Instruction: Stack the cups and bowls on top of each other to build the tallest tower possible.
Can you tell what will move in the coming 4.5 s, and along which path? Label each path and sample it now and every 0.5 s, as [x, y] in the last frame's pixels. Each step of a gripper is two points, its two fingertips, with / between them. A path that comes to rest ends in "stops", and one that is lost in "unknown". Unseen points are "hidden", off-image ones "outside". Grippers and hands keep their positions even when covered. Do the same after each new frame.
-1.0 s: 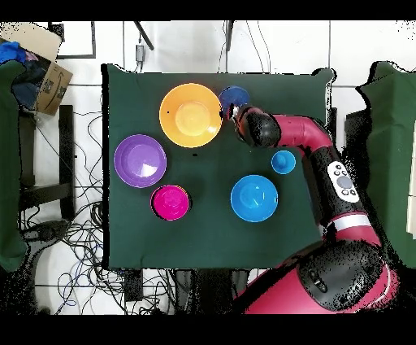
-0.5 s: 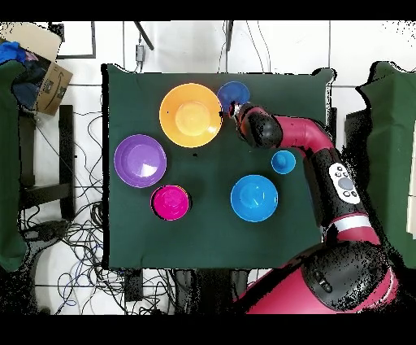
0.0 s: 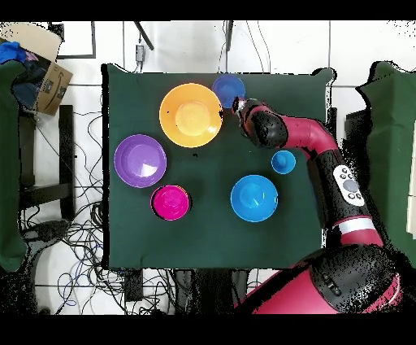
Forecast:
dark blue bowl: [229, 90] [231, 90] [232, 89] [236, 86] [244, 84] [246, 91] [236, 100] [217, 109] [201, 127] [192, 141]
gripper: [241, 94]/[247, 96] [244, 91]/[244, 91] [243, 90]/[243, 90] [249, 85]/[249, 85] [261, 79]/[261, 79] [263, 91]/[263, 91] [253, 98]/[253, 98] [233, 106]/[233, 106] [216, 124]/[216, 124] [205, 149]/[205, 149]

